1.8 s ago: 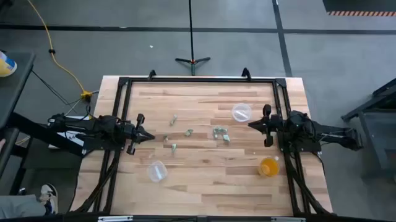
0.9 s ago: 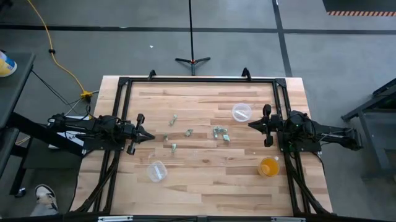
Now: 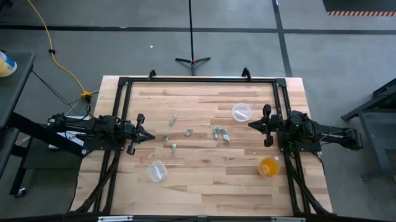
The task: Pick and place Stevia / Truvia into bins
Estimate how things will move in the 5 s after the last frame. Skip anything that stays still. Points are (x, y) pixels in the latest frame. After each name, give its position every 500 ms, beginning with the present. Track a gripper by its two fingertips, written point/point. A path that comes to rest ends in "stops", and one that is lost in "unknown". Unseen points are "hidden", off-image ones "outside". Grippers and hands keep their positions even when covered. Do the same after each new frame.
robot's right gripper: (248, 125)/(248, 124) (248, 122)/(248, 122) (249, 122)/(249, 122) (248, 123)/(248, 120) (236, 138)/(236, 131) (230, 142)/(230, 136) (228, 145)/(228, 139) (227, 143)/(227, 137) (227, 140)/(227, 139) (230, 122)/(230, 122) (244, 111)/(244, 111)

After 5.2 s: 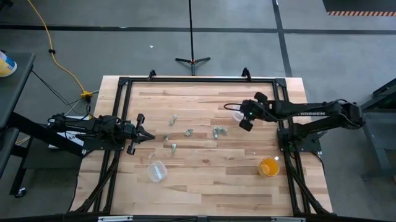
robot's right gripper: (244, 111)/(245, 109) (229, 134)/(229, 128) (224, 136)/(224, 128) (222, 136)/(223, 129) (223, 133)/(223, 131) (236, 117)/(236, 117) (244, 111)/(244, 110) (224, 128)/(224, 120) (217, 131)/(217, 123) stops

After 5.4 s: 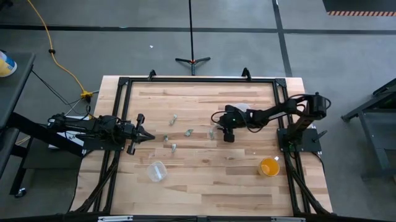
green and white sweetener packet: (218, 126) (218, 124) (218, 123) hidden hidden (238, 113) (238, 113) (238, 113) (238, 113) hidden (238, 113)
green and white sweetener packet: (212, 134) (212, 134) (212, 134) (212, 134) (212, 134) (212, 134) (212, 134) (212, 134) hidden hidden (241, 114)
robot's right gripper: (217, 128)/(218, 123) (217, 128)/(217, 124) (225, 116)/(225, 116) (239, 113)/(240, 112) (221, 126)/(221, 117) (213, 139)/(213, 130) (212, 138)/(212, 130) (212, 139)/(212, 133) (213, 130)/(213, 130) (239, 112)/(240, 111) (236, 116)/(237, 112)

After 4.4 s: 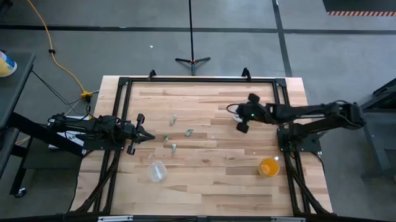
robot's left gripper: (155, 137)/(155, 139) (155, 137)/(155, 139) (155, 137)/(155, 139) (155, 137)/(155, 139) (155, 137)/(155, 139) (155, 132)/(154, 134) (153, 119)/(154, 122) (161, 118)/(163, 127) (151, 129)/(158, 136) (138, 135)/(147, 139) (135, 138)/(144, 140)
robot's right gripper: (236, 112)/(236, 111) (236, 113)/(238, 108) (245, 126)/(245, 125) (249, 124)/(249, 123) stops

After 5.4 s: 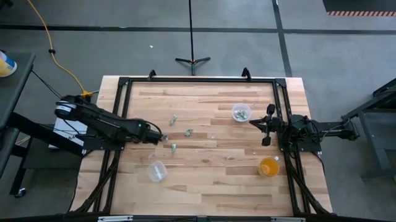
robot's left gripper: (134, 138)/(143, 139) (136, 140)/(143, 141) (144, 135)/(145, 135) (165, 148)/(165, 149) (161, 167)/(162, 169) (158, 165)/(159, 167) (159, 160)/(161, 166) (174, 141)/(180, 148) (173, 143)/(179, 150) (172, 144)/(177, 150) (174, 148)/(175, 149)

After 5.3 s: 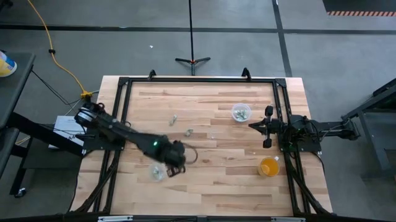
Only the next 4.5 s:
robot's left gripper: (175, 156)/(175, 158) (161, 166)/(163, 170) (162, 139)/(168, 145) (165, 125)/(171, 135) (163, 130)/(169, 139) (167, 132)/(170, 138) (170, 136)/(170, 137) (172, 157)/(173, 158) (163, 170)/(163, 171) (155, 158)/(159, 164)

